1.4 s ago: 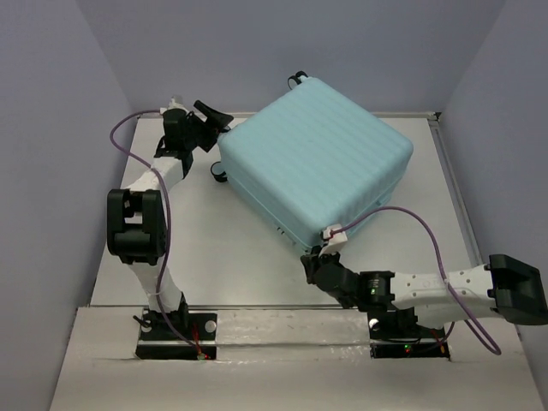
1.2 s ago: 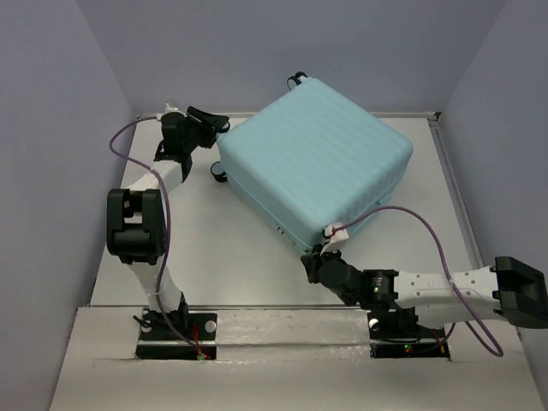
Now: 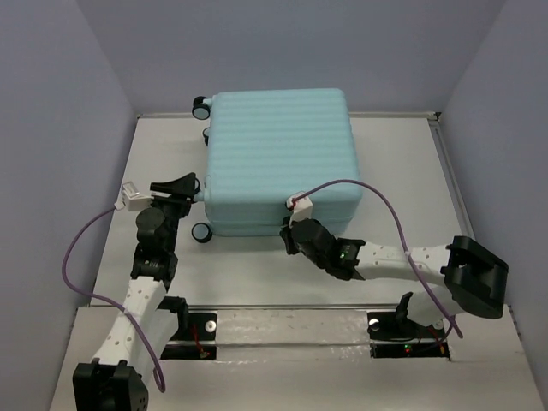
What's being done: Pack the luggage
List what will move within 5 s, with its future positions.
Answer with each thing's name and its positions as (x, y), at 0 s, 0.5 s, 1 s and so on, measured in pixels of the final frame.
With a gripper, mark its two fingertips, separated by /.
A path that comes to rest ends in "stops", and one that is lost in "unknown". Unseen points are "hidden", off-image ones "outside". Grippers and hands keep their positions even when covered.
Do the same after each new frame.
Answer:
light blue wheeled suitcase: (281, 163) (291, 164) (301, 165) (312, 166) (298, 166) (278, 163) (273, 158) (277, 157) (277, 157) (277, 157) (276, 152)
robot's left gripper: (190, 185)/(194, 174) (215, 194)/(225, 184) (222, 193)/(232, 185) (241, 201)/(251, 198) (260, 218)/(271, 219) (282, 225)/(293, 227) (313, 217)/(326, 220) (318, 218)/(331, 220) (318, 218)/(331, 220) (320, 217)/(333, 220) (324, 217)/(338, 219)
robot's right gripper: (277, 234)/(277, 234) (245, 240)/(245, 240) (227, 264)/(242, 249) (324, 250)/(324, 250) (361, 221)/(361, 221) (336, 187)/(336, 187) (330, 223)/(330, 223) (321, 239)/(328, 235) (319, 234)/(326, 230) (314, 238)/(314, 238) (298, 236)/(298, 236)

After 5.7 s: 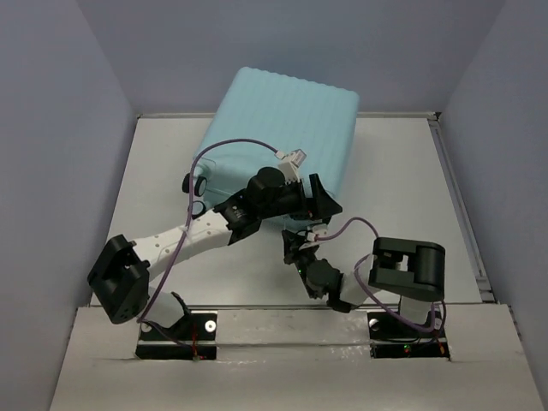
light blue wheeled suitcase: (277, 149) (277, 149) (277, 149) (277, 149) (277, 149) (282, 150) (295, 152) (290, 155) (280, 153) stops
robot's left gripper: (321, 208)/(341, 208) (231, 170)/(257, 169) (170, 198)/(201, 192) (187, 181)/(214, 180) (189, 185)/(216, 184) (201, 192)/(217, 193) (233, 207)/(248, 207) (239, 220)/(253, 220) (243, 225)/(257, 225) (246, 229)/(260, 230) (246, 230)/(260, 231)
robot's right gripper: (281, 233)/(281, 233) (284, 244)/(284, 244) (278, 245)/(279, 245) (279, 252)/(281, 250) (295, 240)/(301, 238) (295, 239)/(302, 236) (316, 223)/(328, 221) (324, 223)/(336, 222) (318, 208)/(330, 206) (316, 209)/(319, 208) (321, 202)/(332, 201)

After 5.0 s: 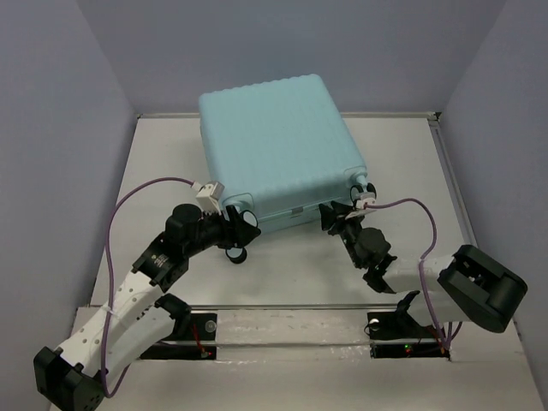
robot's left gripper: (246, 230)/(260, 231) (246, 231)/(259, 233) (245, 231)/(259, 233) (245, 231)/(259, 233) (252, 232)/(266, 233) (255, 228)/(268, 227) (259, 228)/(272, 226) (259, 228)/(276, 228) (255, 223)/(273, 221) (247, 222)/(261, 218) (231, 225)/(245, 223)
robot's right gripper: (321, 202)/(332, 201) (322, 208)/(334, 206) (317, 206)/(328, 203) (322, 203)/(322, 203) (275, 228)/(275, 228) (220, 235)/(220, 235) (238, 275)/(255, 264) (246, 241)/(270, 229) (240, 230)/(262, 218) (245, 214)/(260, 208) (259, 212)/(275, 206)

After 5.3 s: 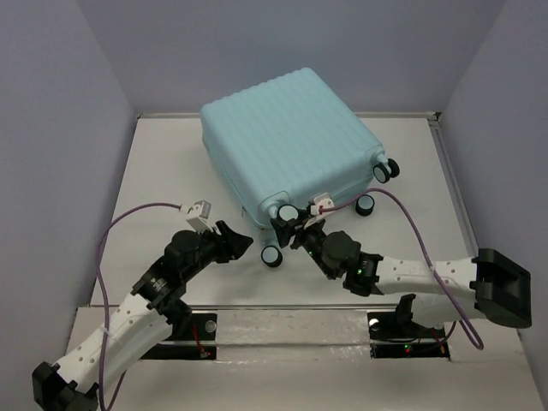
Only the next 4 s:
robot's left gripper: (240, 240)/(252, 239) (258, 237)/(271, 240) (266, 231)/(276, 234) (272, 235)/(276, 236) (267, 233)/(267, 233) (242, 221)/(242, 221) (229, 213)/(229, 213) (231, 215)/(244, 214) (168, 177)/(193, 182)
robot's right gripper: (274, 214)/(291, 207) (285, 216)/(302, 208) (284, 216)/(302, 209) (284, 216)/(301, 209) (283, 217)/(300, 210) (299, 220)/(299, 220) (283, 220)/(307, 208) (278, 223)/(305, 208) (353, 192)/(380, 179)

